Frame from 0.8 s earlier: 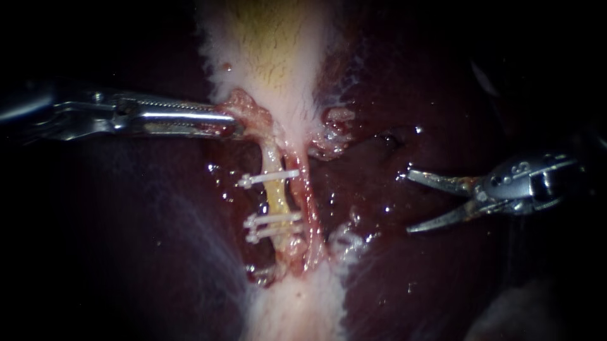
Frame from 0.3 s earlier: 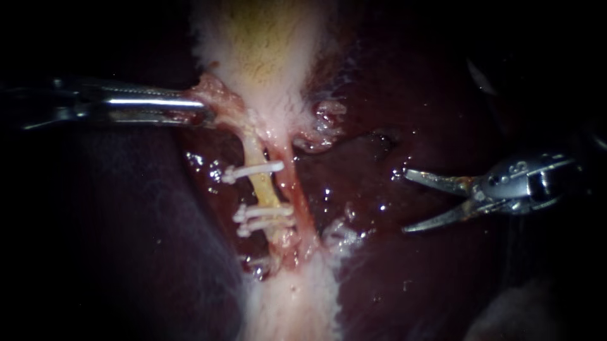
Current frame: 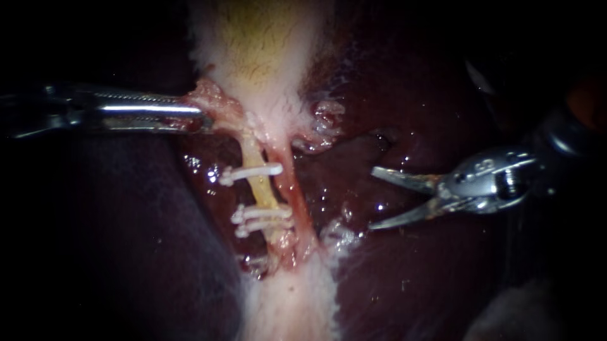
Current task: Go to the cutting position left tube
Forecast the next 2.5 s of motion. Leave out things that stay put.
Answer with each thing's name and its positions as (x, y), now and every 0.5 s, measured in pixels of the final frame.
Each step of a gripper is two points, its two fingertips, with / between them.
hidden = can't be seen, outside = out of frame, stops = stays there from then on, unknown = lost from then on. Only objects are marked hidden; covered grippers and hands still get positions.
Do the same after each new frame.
yellowish tube with white clips: (263, 191) (265, 193) (265, 194) (265, 194) (256, 195) (247, 195)
left gripper: (211, 115)/(209, 126) (217, 119)/(215, 130) (219, 120)/(217, 131) (221, 121)/(220, 131) stops
right gripper: (372, 170)/(369, 227) (291, 187)/(285, 239) (280, 189)/(269, 238) (270, 192)/(254, 238) (236, 194)/(228, 239) (204, 195)/(204, 241)

